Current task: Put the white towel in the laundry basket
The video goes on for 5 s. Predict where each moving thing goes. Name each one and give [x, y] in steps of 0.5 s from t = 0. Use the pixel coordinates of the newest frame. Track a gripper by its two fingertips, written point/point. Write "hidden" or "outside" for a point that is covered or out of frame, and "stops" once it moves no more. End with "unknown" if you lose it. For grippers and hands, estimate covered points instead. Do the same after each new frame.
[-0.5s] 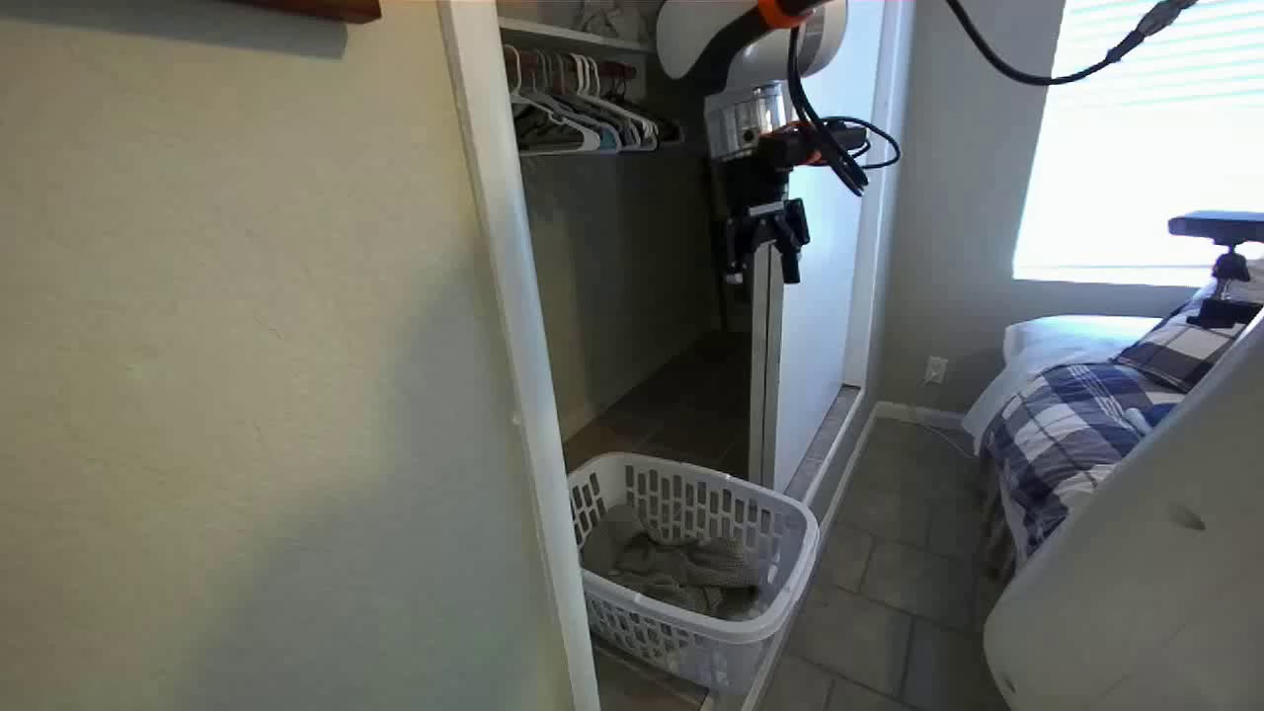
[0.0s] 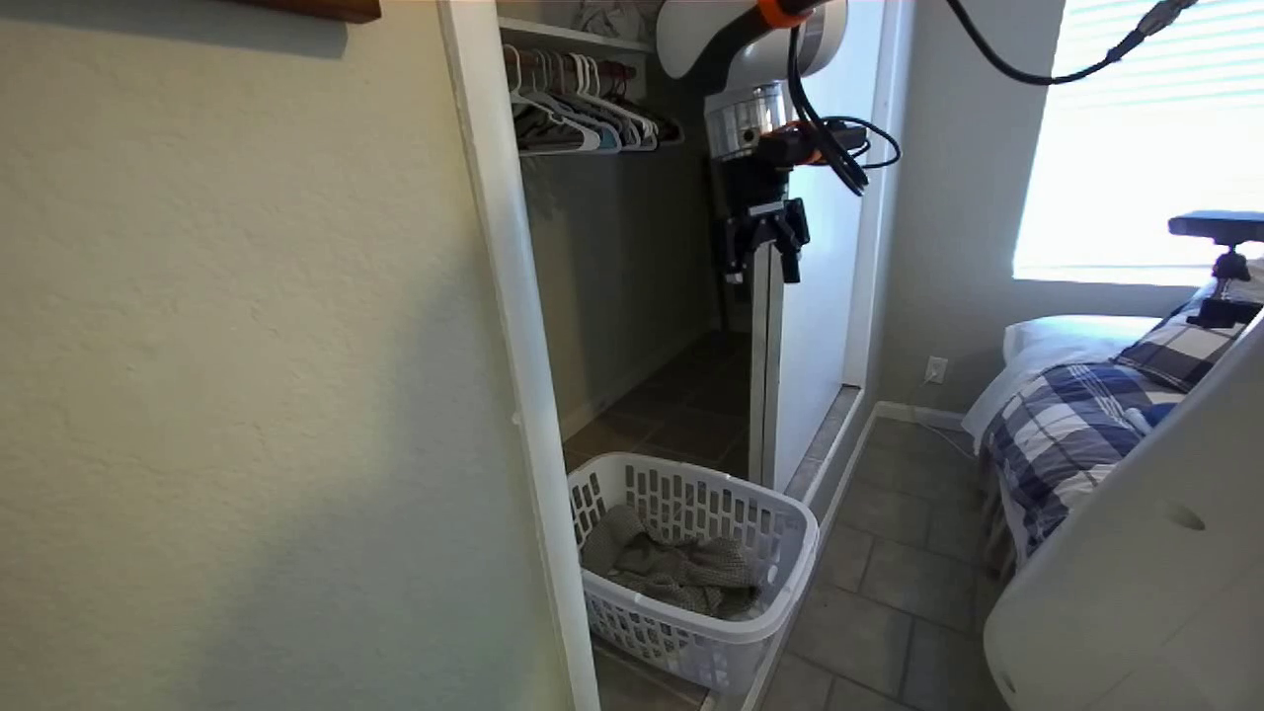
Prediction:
gripper: [793, 281]/[748, 300] [772, 271]/[727, 289] [703, 257]/[656, 263] [611, 239]/[568, 235] [520, 235]/[479, 218] [509, 234]/[469, 215] [507, 236]/[467, 217] [484, 263]/[446, 245] [442, 270]/[408, 251] [403, 263]/[387, 251] [401, 248]/[397, 244]

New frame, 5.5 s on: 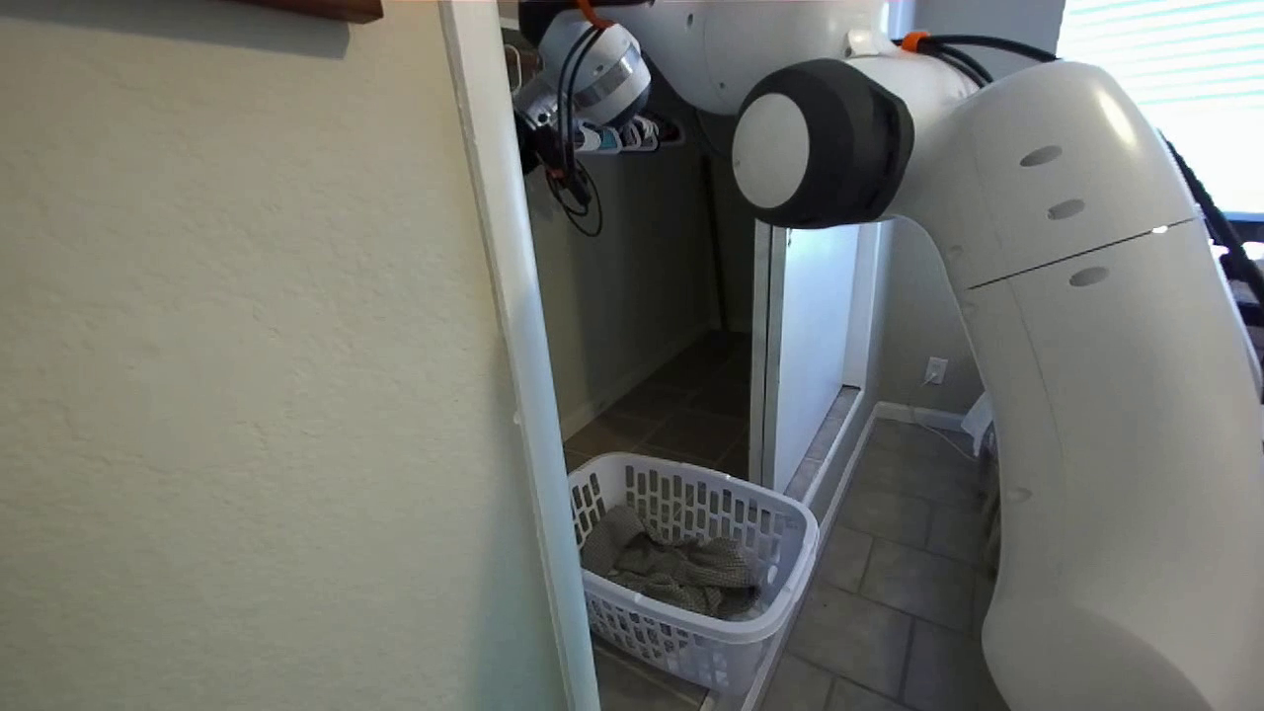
white striped towel: hidden [533, 247] [569, 320] [607, 398] [633, 446] [650, 466] [667, 487] [698, 533] [723, 564] [729, 575] [709, 596]
gripper: [448, 225]/[442, 221] [512, 181]/[506, 177] [593, 210]/[586, 209] [620, 302]/[613, 302] [622, 353]/[616, 353] [624, 351]/[618, 352] [657, 403]/[651, 404] [682, 481]/[677, 482] [716, 525]/[710, 526] [733, 512]/[717, 515] [713, 477]/[675, 479]

